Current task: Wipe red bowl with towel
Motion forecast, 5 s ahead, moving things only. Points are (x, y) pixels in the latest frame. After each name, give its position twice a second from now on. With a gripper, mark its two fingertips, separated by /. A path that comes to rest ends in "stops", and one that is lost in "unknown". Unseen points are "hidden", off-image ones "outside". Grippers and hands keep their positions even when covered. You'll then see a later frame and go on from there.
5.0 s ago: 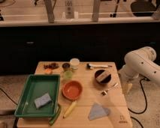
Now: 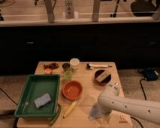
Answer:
robot's right gripper: (106, 124)/(98, 104) (105, 124)/(98, 105) (105, 123)/(98, 105) (102, 118)/(99, 110) (102, 113)/(101, 111) (103, 112)/(101, 108) (104, 117)/(100, 105) (105, 121)/(99, 102) (104, 121)/(98, 102) (103, 121)/(97, 103) (101, 115)/(99, 109)

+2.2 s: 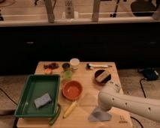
grey-blue towel: (100, 115) (100, 115) (100, 115) (100, 115) (100, 115) (99, 114) (99, 114) (99, 112) (97, 109) (95, 105) (92, 100)
robot's right gripper: (102, 111)/(101, 109) (103, 115)/(100, 107) (104, 119)/(99, 105) (105, 121)/(98, 102) (104, 121)/(97, 102) (102, 119)/(98, 106) (101, 114)/(100, 111) (101, 112)/(101, 111) (100, 108)/(100, 107) (97, 103)/(97, 102) (94, 99)/(93, 98)

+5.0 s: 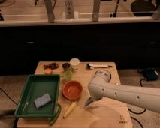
grey-blue towel: (92, 100) (89, 98) (86, 96) (83, 93) (81, 91) (78, 89) (76, 88) stops
robot's right gripper: (94, 99)/(93, 98) (90, 96)/(90, 95) (87, 94)/(86, 93) (84, 92)/(83, 91) (81, 91)/(81, 90) (80, 88)/(79, 87) (77, 87)/(77, 86) stops

